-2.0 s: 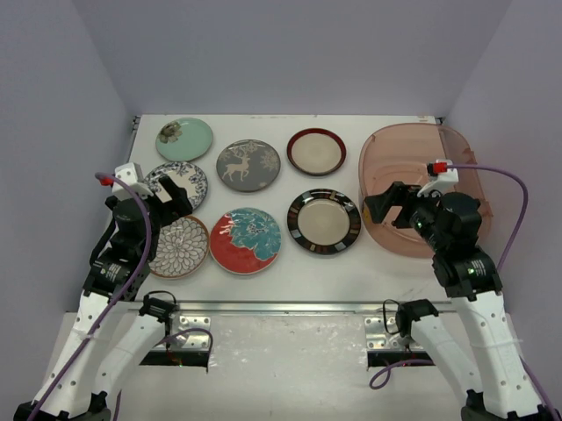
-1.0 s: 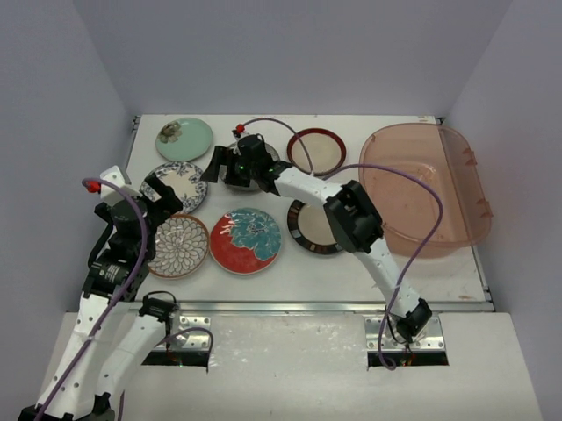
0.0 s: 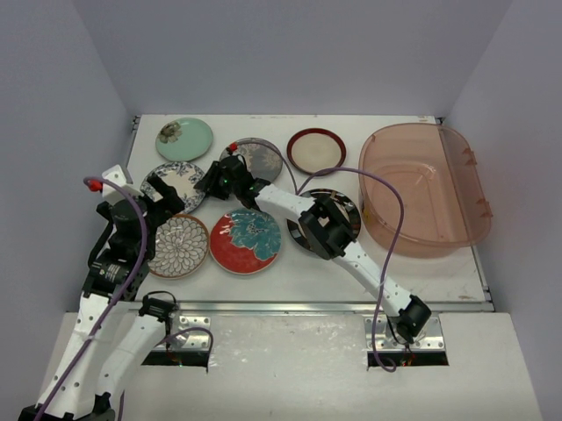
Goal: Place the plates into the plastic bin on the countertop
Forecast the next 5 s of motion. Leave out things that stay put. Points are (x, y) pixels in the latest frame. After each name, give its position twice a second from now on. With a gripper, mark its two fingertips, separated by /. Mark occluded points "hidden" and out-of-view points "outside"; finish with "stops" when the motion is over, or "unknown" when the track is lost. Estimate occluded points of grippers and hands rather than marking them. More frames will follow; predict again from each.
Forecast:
white plate with blue floral rim: (174, 188) (173, 188) (176, 188) (181, 183) (188, 171) (244, 132) (356, 131) (429, 162) (410, 180) (404, 186) (401, 190)
robot's left gripper: (140, 204)/(173, 189) (140, 204)/(172, 189) (141, 204)/(174, 190) (141, 203)/(174, 190) (138, 204)/(171, 189) (137, 205)/(170, 190) (138, 205)/(171, 190) (144, 204)/(177, 191) (144, 204)/(177, 191) (145, 205)/(177, 191) (153, 205)/(186, 193)
robot's right gripper: (196, 186)/(204, 190) (200, 190)/(200, 190) (204, 189)/(204, 189) (210, 181)/(210, 181) (218, 168)/(218, 168) (273, 133)/(273, 133) (387, 147)/(387, 147) (446, 186)/(446, 186) (429, 198)/(429, 198) (424, 192)/(426, 198) (423, 159)/(436, 186)

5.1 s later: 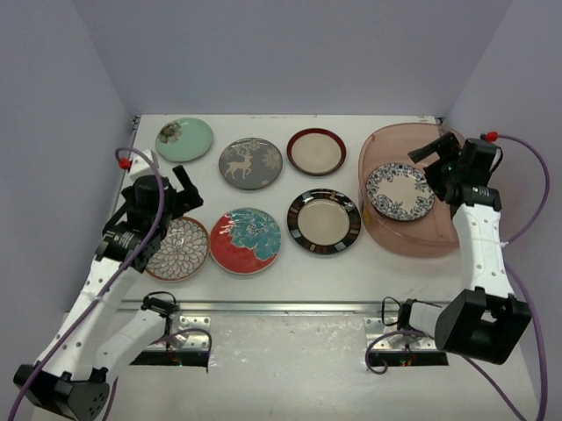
grey reindeer plate: (250, 163) (250, 163) (250, 163) (250, 163) (248, 163) (242, 164) (274, 182) (292, 193) (327, 178) (400, 171) (410, 180)
robot's left gripper: (162, 201)/(194, 190) (206, 190)/(232, 175) (220, 178)/(237, 161) (225, 173)/(231, 168) (223, 175)/(223, 175) (220, 173)/(220, 173) (248, 181)/(248, 181) (258, 190)/(258, 190) (247, 164)/(257, 154) (210, 174)/(232, 167) (209, 196)/(233, 193)
robot's right gripper: (413, 154)/(428, 179) (335, 151)/(361, 153) (339, 190)/(359, 182) (330, 199)/(346, 189) (323, 195)/(337, 188) (309, 185)/(321, 186) (307, 150)/(322, 154) (311, 178)/(315, 180) (342, 180)/(342, 180) (433, 180)/(433, 180) (422, 194)/(422, 194)

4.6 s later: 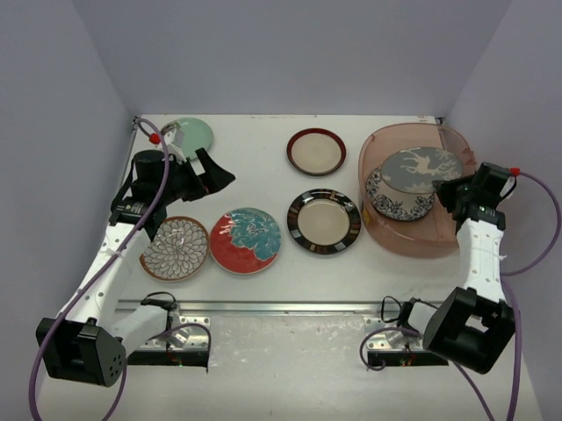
grey reindeer plate: (421, 170) (406, 184) (401, 188) stops
red plate with teal flower: (245, 240) (245, 240) (245, 240) (245, 240) (245, 240) (245, 240) (245, 240) (245, 240) (241, 238) (238, 231) (240, 227)
robot's left gripper: (209, 182)/(233, 177) (208, 197)/(232, 193) (205, 195)/(229, 192) (206, 197)/(231, 193) (205, 203)/(230, 198) (178, 196)/(206, 185) (161, 194)/(191, 182) (167, 204)/(198, 195) (176, 205)/(207, 198) stops
robot's right gripper: (436, 183)/(436, 183) (420, 194)/(420, 194) (410, 191)/(418, 208) (403, 187)/(418, 210) (415, 161)/(434, 185) (325, 159)/(350, 160) (274, 269)/(300, 268) (264, 258)/(281, 263) (265, 252)/(266, 252) (265, 241)/(265, 242) (267, 230)/(267, 230)

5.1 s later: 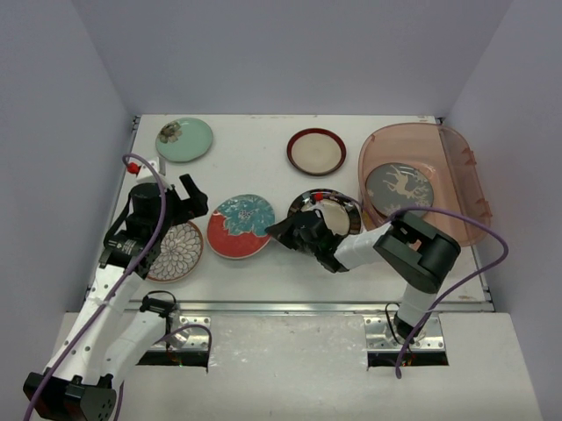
red plate with teal flower: (241, 226) (252, 192) (351, 154) (408, 165) (411, 187) (407, 192) (402, 185) (400, 189) stops
robot's left gripper: (173, 204)/(204, 197) (171, 203)/(202, 196) (169, 204)/(200, 196) (170, 204)/(201, 196) (171, 204)/(202, 196) (171, 204)/(202, 197) (171, 204)/(202, 197) (173, 205)/(203, 198) (204, 203)/(231, 196) (270, 205)/(291, 201) (290, 208)/(298, 206)
robot's right gripper: (268, 228)/(268, 228) (274, 202)/(274, 202) (353, 160)/(353, 160) (437, 184)/(437, 185) (430, 202)/(430, 202) (423, 199)/(425, 206) (414, 183)/(422, 203) (424, 175)/(437, 203) (383, 126)/(408, 144) (345, 178)/(360, 179) (345, 194)/(357, 188)

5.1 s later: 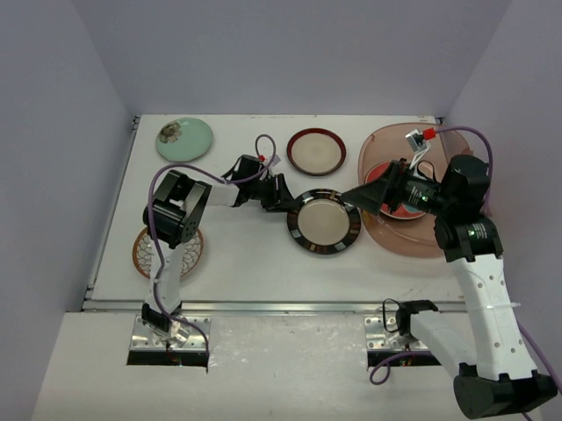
cream plate with dark striped rim: (324, 221) (319, 222) (297, 216) (302, 203) (308, 199) (355, 178) (408, 182) (409, 186) (401, 186) stops
robot's left gripper: (293, 209)/(299, 207) (297, 214)/(298, 214) (264, 202)/(264, 202) (265, 195)/(265, 195) (265, 189)/(267, 187) (194, 142)/(221, 133) (202, 198)/(230, 196) (202, 196)/(230, 195) (203, 198)/(231, 196) (206, 201)/(233, 198) (198, 181)/(225, 167)
robot's right gripper: (344, 194)/(355, 189) (338, 195)/(348, 193) (333, 192)/(348, 196) (331, 198)/(345, 201) (330, 199)/(330, 199) (405, 179)/(405, 179) (437, 193)/(437, 193) (418, 193)/(420, 198) (405, 188)/(415, 210) (407, 188)/(425, 211) (399, 163)/(425, 180)

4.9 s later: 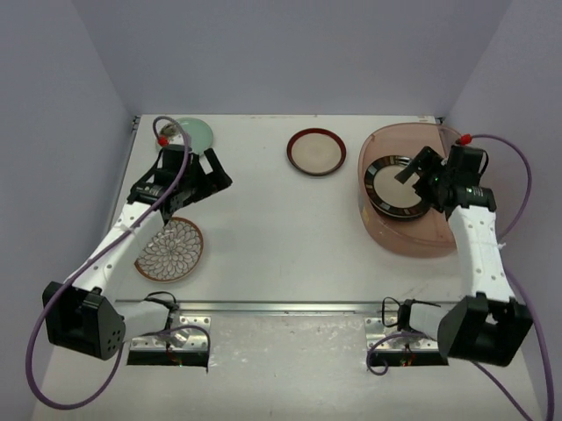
mint green flower plate: (184, 139) (184, 139) (184, 139) (184, 139) (185, 139) (194, 124) (276, 145) (307, 172) (325, 183) (385, 182) (408, 185)
robot's left gripper: (201, 191)/(228, 180) (158, 170)/(174, 145) (166, 175)/(177, 151) (173, 166)/(177, 150) (175, 157)/(175, 157) (184, 155)/(184, 155) (241, 149)/(242, 149) (277, 187)/(277, 187) (278, 193)/(288, 185) (221, 166)/(248, 160) (211, 199)/(240, 197)
robot's right gripper: (399, 176)/(422, 196) (365, 180)/(381, 185) (346, 189)/(359, 188) (346, 195)/(357, 189) (346, 193)/(357, 188) (343, 188)/(355, 186) (335, 162)/(346, 168) (334, 181)/(342, 185) (340, 191)/(340, 191) (422, 187)/(422, 187) (419, 203)/(419, 203)

